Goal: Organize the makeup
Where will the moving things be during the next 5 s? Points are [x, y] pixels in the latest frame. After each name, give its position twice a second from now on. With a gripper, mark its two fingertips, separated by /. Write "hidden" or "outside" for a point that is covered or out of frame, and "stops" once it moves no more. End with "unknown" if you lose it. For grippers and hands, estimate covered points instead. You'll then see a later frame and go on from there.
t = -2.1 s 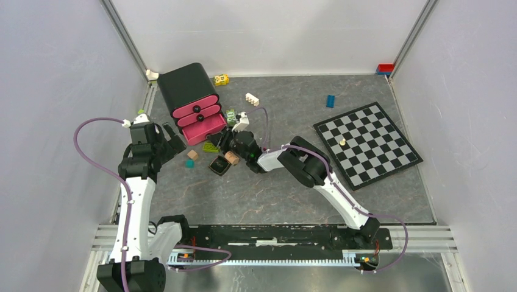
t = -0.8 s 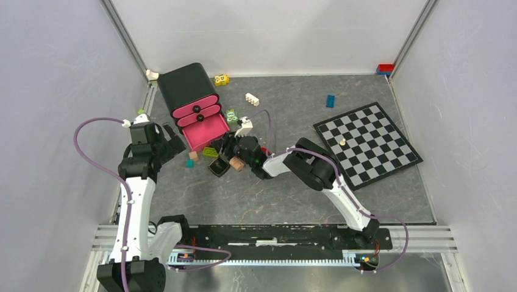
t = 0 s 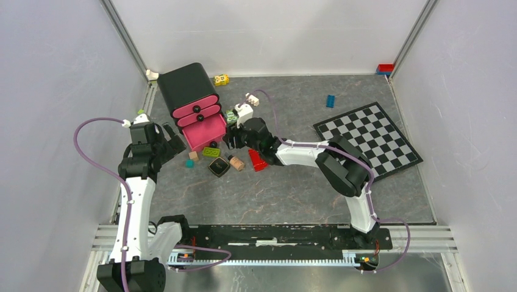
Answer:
beige foundation bottle: [236, 163] [237, 164] [238, 165] hidden hidden hidden hidden [212, 127] [205, 126] [199, 125] [199, 126]
robot's right gripper: [224, 137]/[235, 132] [229, 154]/[239, 146] [232, 165]/[241, 157] [234, 166]/[243, 158] [240, 167]/[248, 160] [242, 166]/[247, 161] [240, 165]/[245, 160] [219, 141]/[226, 136] [207, 137]/[214, 133] [196, 133]/[201, 130] [198, 134]/[204, 131]

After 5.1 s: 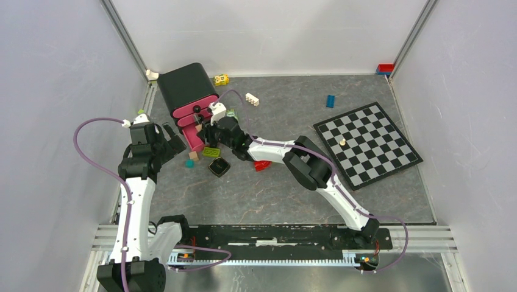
beige foundation bottle: [199, 126] [197, 131] [197, 130] [197, 130] [198, 131] [198, 131] [199, 132] [198, 135] [196, 141] stops
robot's right gripper: [198, 134]/[204, 131] [197, 140]/[204, 137] [198, 140]/[205, 136] [198, 140]/[204, 136] [198, 140]/[205, 137] [199, 141]/[206, 138] [199, 141]/[206, 139] [200, 138]/[206, 135] [200, 137]/[209, 134] [201, 137]/[210, 132] [210, 132]/[224, 121]

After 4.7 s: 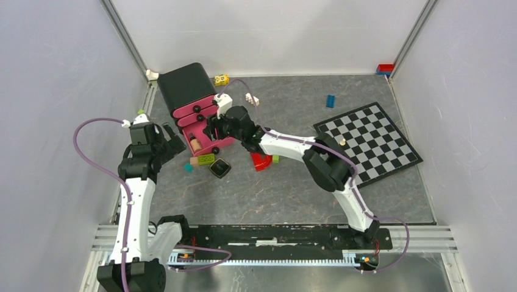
black square compact: [220, 168] [220, 168] [220, 168] [220, 168] [220, 170] [219, 170] [220, 169] [219, 161] [208, 140] stops
robot's right gripper: [204, 131]/[213, 125] [223, 152]/[239, 140] [219, 172]/[234, 158] [214, 175]/[229, 161] [218, 177]/[231, 164] [215, 175]/[227, 163] [218, 174]/[229, 163] [219, 164]/[231, 153] [203, 139]/[216, 131] stops

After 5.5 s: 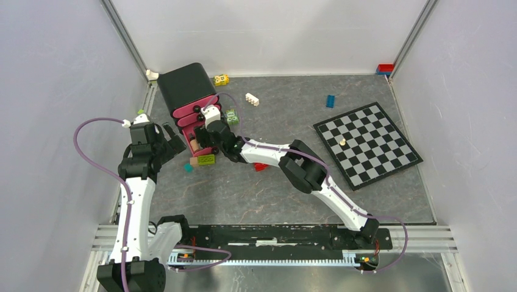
robot's right gripper: [197, 138]/[212, 130] [198, 137]/[213, 129] [210, 124]/[226, 112] [277, 124]/[295, 116] [311, 143]/[327, 145] [272, 144]/[287, 140] [220, 161]/[233, 154] [217, 157]/[230, 152] [213, 152]/[223, 149] [211, 148]/[216, 147] [210, 145]/[215, 144]

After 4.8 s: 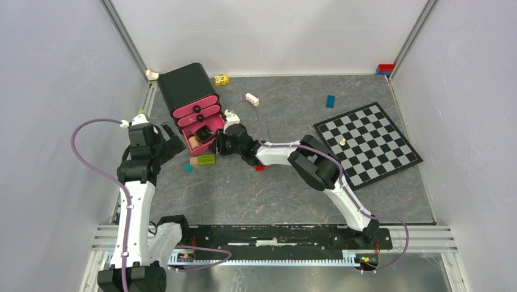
pink bottom drawer: [206, 134] [204, 130] [202, 125] [201, 122] [200, 120] [202, 122] [203, 123] [203, 123] [202, 123] stops
beige foundation bottle: [193, 140] [191, 136] [188, 129] [187, 127] hidden [190, 127] [190, 127] [190, 127] [190, 127] hidden hidden
black square compact: [204, 134] [203, 129] [200, 124] hidden hidden [201, 121] [201, 121] [201, 121] [201, 121] hidden hidden
robot's right gripper: [211, 147]/[216, 146] [210, 142]/[215, 141] [205, 135]/[210, 134] [202, 128]/[207, 128] [201, 124]/[206, 124] [204, 125]/[209, 125] [222, 119]/[232, 117] [223, 121]/[223, 121] [216, 126]/[216, 126] [212, 120]/[212, 120] [224, 129]/[224, 129]

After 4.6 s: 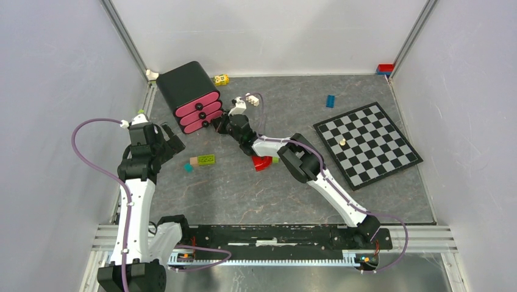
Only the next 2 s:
robot's left gripper: [159, 156]/[180, 143] [159, 156]/[180, 142] [154, 152]/[175, 138] [156, 148]/[177, 134] [158, 144]/[179, 131]
robot's right gripper: [212, 120]/[212, 120] [229, 130]/[229, 130] [287, 91]/[287, 91] [302, 115]/[310, 115] [306, 115]/[326, 113]

